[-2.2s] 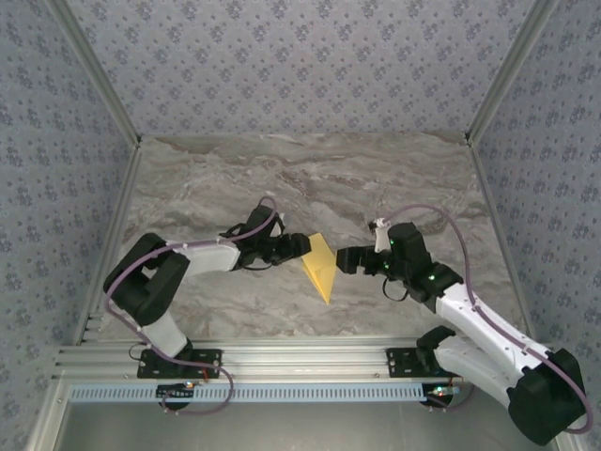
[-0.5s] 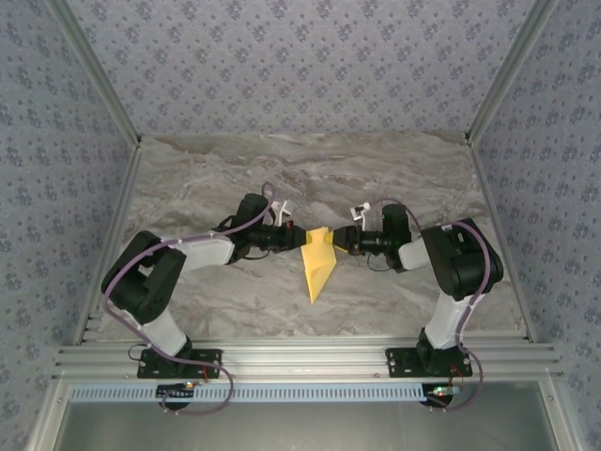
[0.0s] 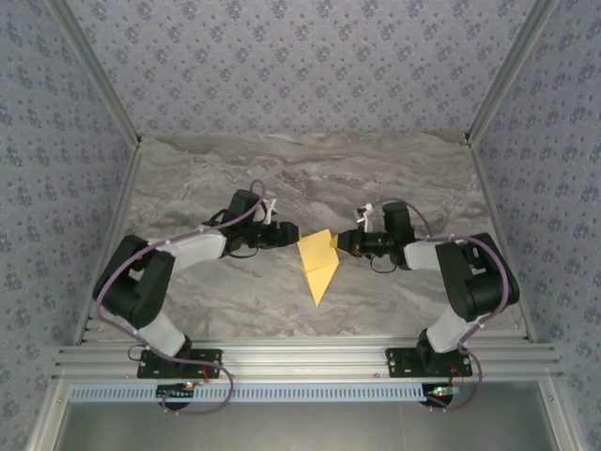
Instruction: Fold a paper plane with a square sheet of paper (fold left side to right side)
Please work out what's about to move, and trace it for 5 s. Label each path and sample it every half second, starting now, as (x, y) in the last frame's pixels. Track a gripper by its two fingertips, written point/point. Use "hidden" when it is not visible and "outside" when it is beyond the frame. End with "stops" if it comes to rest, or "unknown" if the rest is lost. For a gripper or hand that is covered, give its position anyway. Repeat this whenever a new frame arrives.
robot's left gripper: (288, 239)/(300, 237) (300, 260)/(315, 267) (310, 278)/(328, 288) (309, 278)/(328, 290) (310, 280)/(325, 291) (312, 282)/(322, 288) (313, 283)/(319, 287) (319, 282)/(321, 284) (318, 275)/(320, 276) (326, 268)/(327, 268) (327, 270)/(328, 270)
robot's right gripper: (330, 244)/(330, 244) (328, 247)/(328, 247) (328, 253)/(328, 253) (328, 252)/(328, 252) (328, 252)/(328, 252) (329, 254)/(329, 254) (329, 254)/(329, 254) (335, 238)/(343, 245) (350, 247)/(360, 254) (332, 255)/(342, 260) (331, 254)/(341, 259)

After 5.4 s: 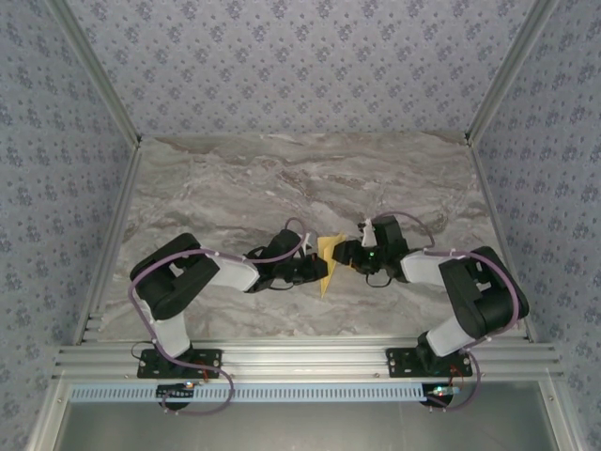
robot's left gripper: (328, 272)/(329, 271) (328, 272)/(330, 271) (323, 266)/(329, 264) (312, 255)/(321, 251) (319, 254)/(326, 250) (321, 249)/(321, 249) (323, 249)/(323, 249) (323, 249)/(323, 249) (322, 249)/(322, 249) (318, 248)/(318, 248) (317, 252)/(317, 252)
robot's right gripper: (331, 256)/(341, 261) (330, 253)/(338, 258) (330, 253)/(338, 259) (329, 253)/(338, 259) (329, 253)/(338, 259) (331, 251)/(340, 257) (329, 231)/(344, 243) (322, 228)/(337, 239) (322, 231)/(338, 242) stops

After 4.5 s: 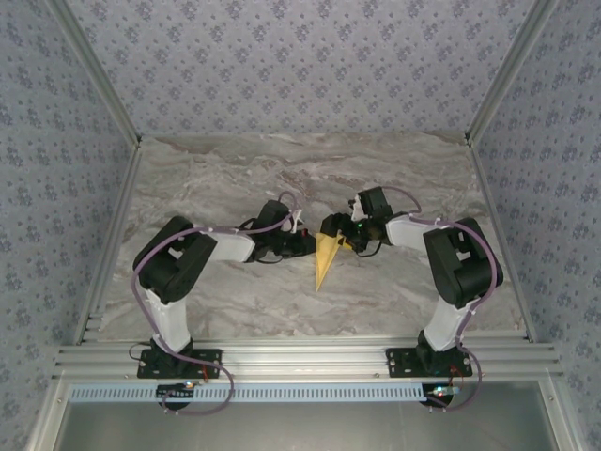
robot's left gripper: (318, 248)/(318, 248) (317, 252)/(317, 252) (318, 251)/(318, 251) (318, 252)/(318, 252) (318, 252)/(318, 252) (318, 252)/(318, 252) (315, 251)/(318, 250) (310, 253)/(314, 253) (328, 268)/(332, 267) (323, 273)/(326, 272) (321, 274)/(324, 273)
robot's right gripper: (320, 233)/(338, 243) (320, 233)/(337, 243) (320, 234)/(337, 243) (324, 233)/(336, 239) (319, 238)/(326, 241) (324, 245)/(331, 248) stops

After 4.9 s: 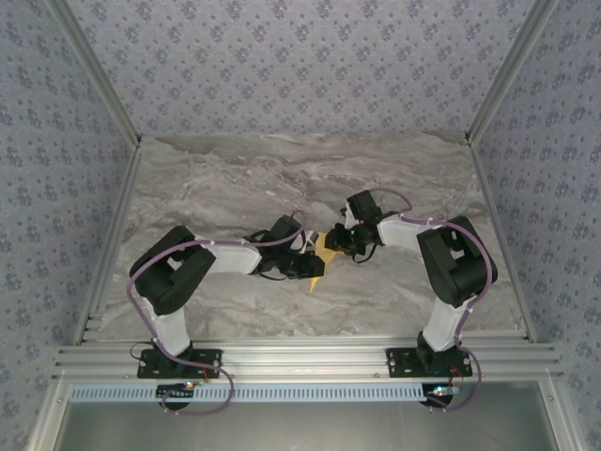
robot's right gripper: (326, 247)/(332, 250) (328, 248)/(332, 249) (329, 248)/(329, 248) (321, 257)/(321, 257) (322, 257)/(323, 257) (332, 247)/(332, 247) (346, 231)/(347, 231) (347, 215)/(348, 215) (325, 245)/(325, 245) stops

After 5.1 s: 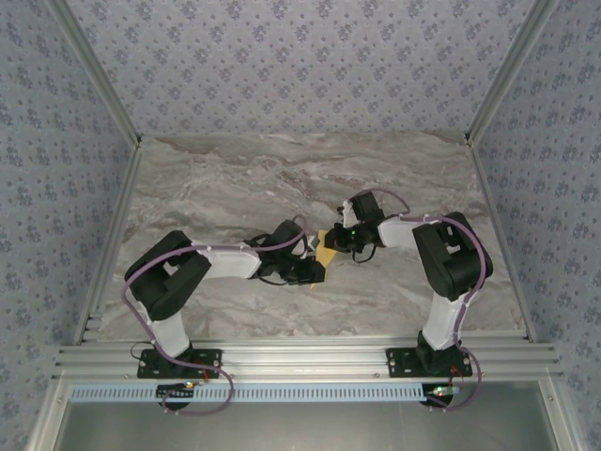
robot's left gripper: (321, 280)/(325, 280) (320, 282)/(323, 281) (319, 283)/(322, 282) (314, 285)/(317, 285) (307, 289)/(310, 289) (313, 280)/(317, 280) stops
robot's right gripper: (325, 245)/(325, 246) (325, 246)/(325, 246) (325, 246)/(325, 246) (325, 246)/(325, 246) (325, 246)/(325, 246) (325, 246)/(325, 246) (328, 248)/(328, 248) (317, 268)/(317, 268) (318, 267)/(318, 267) (331, 250)/(331, 250) (359, 227)/(359, 227)

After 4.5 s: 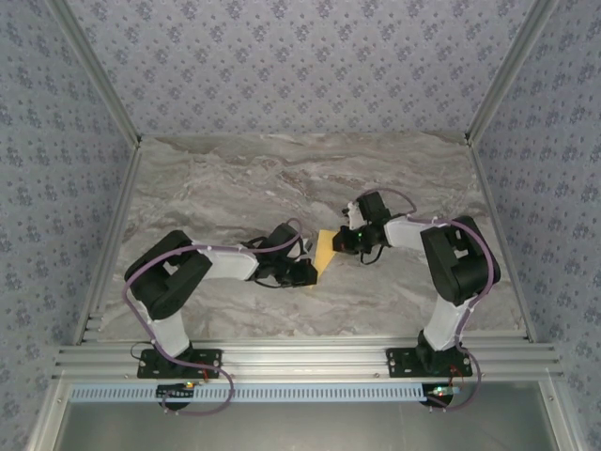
yellow paper: (325, 250) (325, 250) (325, 251) (325, 251) (325, 251) (329, 252) (319, 254) (335, 262) stops
robot's left gripper: (314, 283)/(316, 283) (314, 282)/(322, 281) (296, 252)/(309, 251) (277, 260)/(292, 259) (270, 263)/(286, 262) (267, 264)/(284, 263) (256, 261)/(275, 260) (253, 261)/(273, 260) (250, 258)/(276, 256) stops
robot's right gripper: (334, 248)/(334, 248) (359, 223)/(362, 223) (336, 239)/(345, 240) (318, 246)/(336, 247) (326, 251)/(337, 251) (334, 247)/(334, 247) (333, 252)/(333, 252) (341, 253)/(354, 253) (335, 273)/(351, 273) (330, 276)/(344, 276) (324, 275)/(334, 274)

